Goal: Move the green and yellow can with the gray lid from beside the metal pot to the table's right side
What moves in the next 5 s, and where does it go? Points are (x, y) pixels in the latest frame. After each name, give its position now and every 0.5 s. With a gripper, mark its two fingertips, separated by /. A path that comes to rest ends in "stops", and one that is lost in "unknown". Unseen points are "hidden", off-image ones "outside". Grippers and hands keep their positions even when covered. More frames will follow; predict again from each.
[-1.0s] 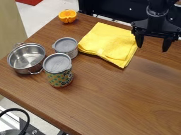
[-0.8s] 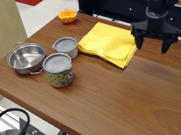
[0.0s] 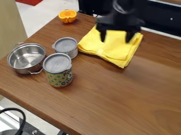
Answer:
green and yellow can with gray lid: (58, 70) (58, 70) (58, 70) (58, 70) (58, 70) (58, 70) (61, 71) (65, 72) (80, 77) (98, 81) (118, 84)
black robot gripper: (103, 42)/(127, 43) (66, 39)/(90, 37) (36, 44)/(59, 37) (36, 50)/(56, 41) (35, 56)/(54, 45) (35, 62)/(51, 49) (40, 68)/(54, 53) (46, 73)/(60, 58) (61, 80)/(73, 64) (79, 86)/(88, 70) (99, 91)/(107, 73)

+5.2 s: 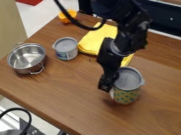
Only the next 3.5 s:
green and yellow can with gray lid: (126, 85) (147, 90) (165, 95) (169, 99) stops
black robot gripper: (107, 92)/(114, 74) (127, 98)/(132, 79) (145, 104)/(148, 85) (138, 94)/(143, 76) (119, 73)/(126, 57) (109, 62)/(120, 50) (99, 51)/(114, 42) (88, 40)/(109, 34)

